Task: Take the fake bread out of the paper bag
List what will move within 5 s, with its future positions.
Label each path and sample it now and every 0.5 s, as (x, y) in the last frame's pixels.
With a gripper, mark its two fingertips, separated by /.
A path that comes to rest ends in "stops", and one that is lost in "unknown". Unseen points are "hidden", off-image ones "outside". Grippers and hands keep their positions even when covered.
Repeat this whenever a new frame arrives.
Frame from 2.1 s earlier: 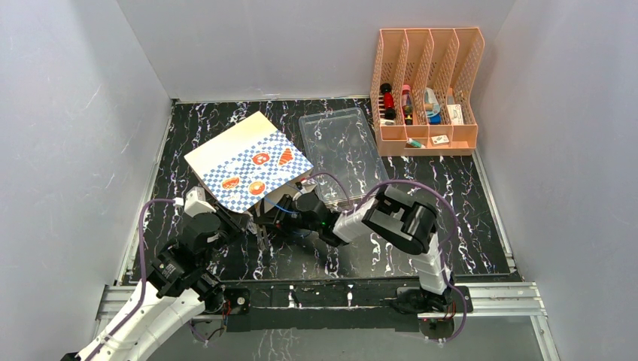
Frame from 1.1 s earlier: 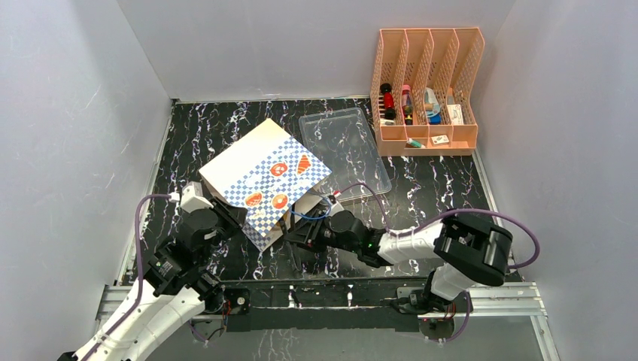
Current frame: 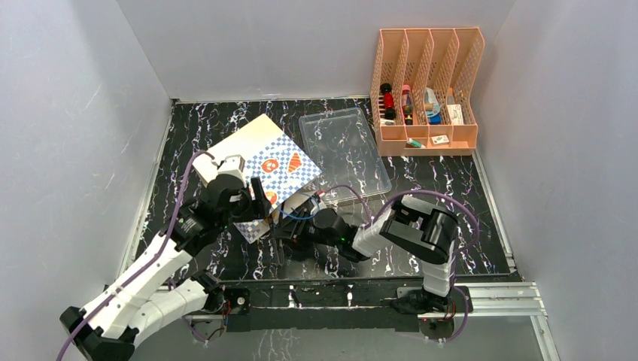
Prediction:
blue checkered paper bag: (257, 175) (254, 167) (254, 164) (255, 164) (255, 162) (254, 161) (252, 162) (249, 164) (247, 166) stops
black-tipped metal tongs: (277, 229) (270, 213) (274, 215) (276, 217) (277, 217) (278, 219) (280, 221) (282, 235) (285, 251) (289, 254) (281, 242)
robot's left gripper: (250, 205)/(269, 204) (234, 196)/(264, 197) (250, 197)/(279, 204) (247, 199)/(275, 207) (251, 187)/(277, 195) (256, 181)/(270, 184) (260, 182)/(260, 182) (250, 178)/(250, 178) (239, 174)/(239, 174) (236, 179)/(236, 179) (240, 182)/(240, 182)
robot's right gripper: (274, 235)/(275, 236) (264, 212)/(266, 214) (271, 219)/(272, 221) (274, 220)/(275, 222) (274, 220)/(276, 222) (273, 221)/(275, 223) (274, 225)/(276, 227) (277, 236)/(279, 237) (285, 257)/(287, 257) (285, 252)/(287, 253) (274, 240)/(277, 240)

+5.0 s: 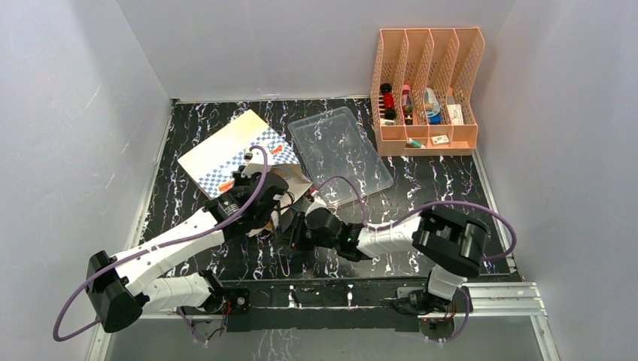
long orange bread loaf: (267, 213) (273, 207) (272, 205) hidden (280, 197) (290, 200) (297, 204) (297, 208) stops
black-tipped metal tongs: (280, 241) (282, 236) (276, 232) (269, 232) (274, 236) (287, 242) (297, 250) (297, 260) (297, 269) (299, 267) (303, 263)
robot's right gripper: (277, 242)/(279, 242) (273, 237)/(280, 239) (265, 236)/(276, 237) (258, 237)/(274, 236) (266, 239)/(271, 239) (283, 248)/(284, 247) (296, 253)/(297, 253) (306, 265)/(317, 263) (311, 272)/(323, 270) (305, 275)/(316, 272) (315, 268)/(316, 267)

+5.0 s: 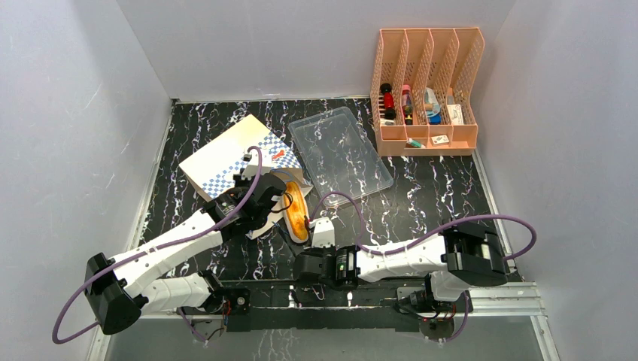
long orange bread loaf: (296, 211) (296, 211) (296, 211) (296, 211) (296, 211) (296, 211) (296, 210) (298, 212) (301, 213) (307, 211) (313, 206)
black-tipped metal tongs: (303, 263) (305, 263) (307, 261) (307, 261) (306, 262) (303, 259) (304, 256) (307, 256) (312, 255) (318, 250) (322, 242)
robot's right gripper: (315, 266)/(315, 266) (320, 264)/(320, 264) (322, 263)/(323, 263) (311, 262)/(328, 258) (309, 269)/(329, 263) (314, 266)/(321, 263) (313, 264)/(320, 262) (316, 268)/(322, 265) (320, 268)/(327, 266) (325, 258)/(332, 257) (329, 252)/(336, 252)

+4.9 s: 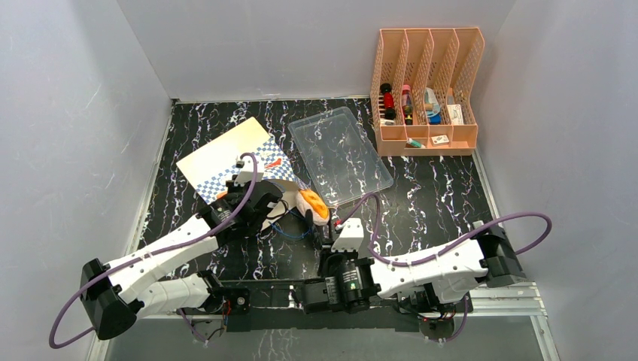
long orange bread loaf: (313, 206) (316, 203) (314, 196) (311, 187) (306, 176) (305, 165) (311, 160) (323, 130) (336, 105) (334, 111) (333, 116)
black-tipped metal tongs: (322, 242) (325, 237) (324, 226) (322, 213) (320, 201) (323, 191) (329, 183) (332, 163) hidden hidden hidden
robot's right gripper: (326, 254)/(333, 254) (328, 251)/(335, 251) (326, 243)/(333, 243) (322, 228)/(330, 228) (321, 219)/(329, 218) (329, 213)/(337, 212) (330, 198)/(338, 197) (333, 164)/(341, 164) (337, 132)/(344, 133) (337, 124)/(343, 124) (326, 139)/(332, 139)

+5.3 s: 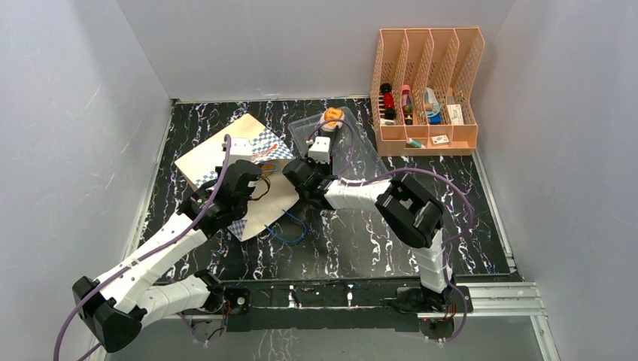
black-tipped metal tongs: (320, 152) (321, 157) (323, 161) (324, 164) (323, 167) (322, 169) (322, 170) (321, 172) (320, 176) (318, 184) (319, 193)
robot's right gripper: (321, 166)/(327, 166) (319, 177)/(325, 178) (316, 180)/(326, 181) (318, 185)/(327, 186) (314, 188)/(324, 188) (316, 191)/(325, 192) (317, 190)/(325, 191) (319, 193)/(324, 193) (313, 198)/(318, 198) (316, 207)/(321, 206) (321, 217)/(326, 217)

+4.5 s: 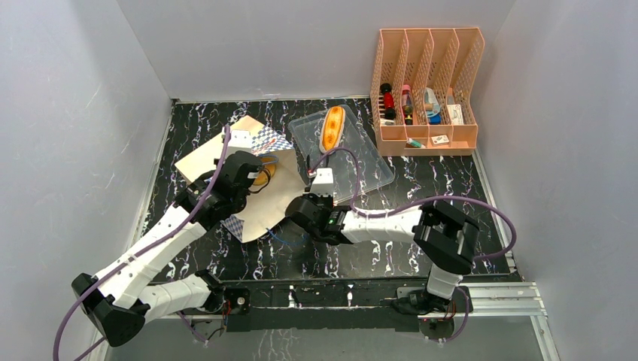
black-tipped metal tongs: (318, 183) (319, 193) (321, 205) (308, 223) (293, 223) (283, 218) (279, 206) (275, 202) (273, 201) stops
robot's right gripper: (314, 203)/(319, 203) (319, 214)/(324, 214) (323, 229)/(328, 228) (317, 251)/(323, 250) (291, 255)/(297, 254) (281, 240)/(286, 239) (281, 228)/(286, 229) (281, 216)/(284, 218) (277, 216)/(280, 218) (272, 218)/(274, 221) (271, 211)/(273, 213)

